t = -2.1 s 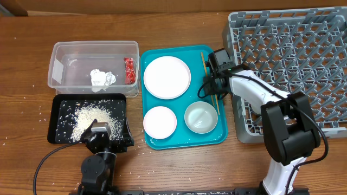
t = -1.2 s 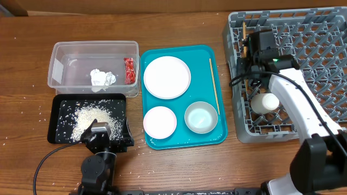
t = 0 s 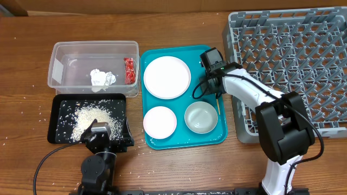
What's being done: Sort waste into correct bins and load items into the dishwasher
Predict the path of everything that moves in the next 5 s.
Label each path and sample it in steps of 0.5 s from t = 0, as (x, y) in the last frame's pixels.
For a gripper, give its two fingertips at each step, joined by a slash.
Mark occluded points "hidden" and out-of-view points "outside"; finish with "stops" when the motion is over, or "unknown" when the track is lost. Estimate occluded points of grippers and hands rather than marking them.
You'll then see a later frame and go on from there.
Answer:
wooden chopstick: (214, 86) (214, 86) (212, 82) (208, 77) (223, 66) (244, 52) hidden hidden hidden hidden hidden
pale grey bowl: (201, 118) (201, 118) (201, 118) (201, 118) (201, 118) (201, 118) (201, 118) (201, 118) (200, 118) (203, 99) (248, 50)
robot's right gripper: (208, 87)/(215, 85) (207, 91)/(214, 89) (210, 83)/(217, 81) (210, 88)/(211, 88) (221, 68)/(222, 68) (244, 63)/(251, 62) (230, 63)/(245, 63) (208, 105)/(217, 103) (215, 115)/(219, 115) (219, 103)/(219, 103) (270, 56)/(270, 56)

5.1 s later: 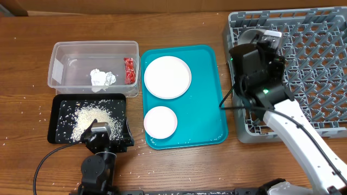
pale grey bowl: (255, 42) (273, 56) (262, 68) (251, 82) stops
small pink bowl: (160, 122) (160, 122) (160, 122) (160, 122) (161, 122) (164, 122) hidden hidden hidden (256, 43) (250, 50)
robot's right gripper: (277, 54)/(277, 54) (286, 64)/(286, 64) (263, 76)/(270, 74) (214, 79)/(229, 76) (176, 116)/(189, 115) (187, 124)/(188, 124) (234, 48)/(235, 48) (289, 33)/(289, 34) (276, 40)/(276, 40) (249, 50)/(261, 46) (207, 65)/(225, 60)

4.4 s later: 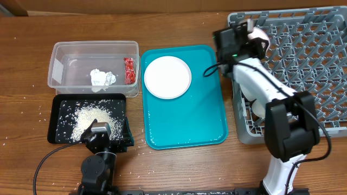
small pink bowl: (257, 41) (251, 48) (247, 54) (247, 54) (247, 54) hidden (247, 54) (247, 54) hidden (247, 54) (247, 54)
large pale pink plate: (168, 77) (168, 77) (168, 77) (168, 80) (180, 80) (241, 34) (293, 40) (283, 58) (284, 68) stops
robot's right gripper: (259, 47)/(268, 45) (222, 61)/(237, 55) (180, 82)/(195, 81) (186, 89)/(193, 90) (197, 82)/(197, 82) (288, 40)/(288, 40) (311, 48)/(311, 48) (293, 52)/(302, 51) (248, 52)/(268, 50) (221, 84)/(253, 77) (211, 117)/(237, 104)

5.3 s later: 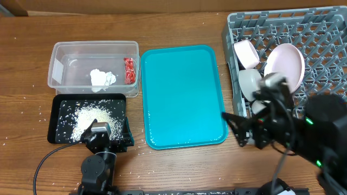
robot's right gripper: (224, 113)/(253, 93) (252, 117)/(287, 104) (240, 122)/(270, 113) (229, 124)/(254, 110) stops

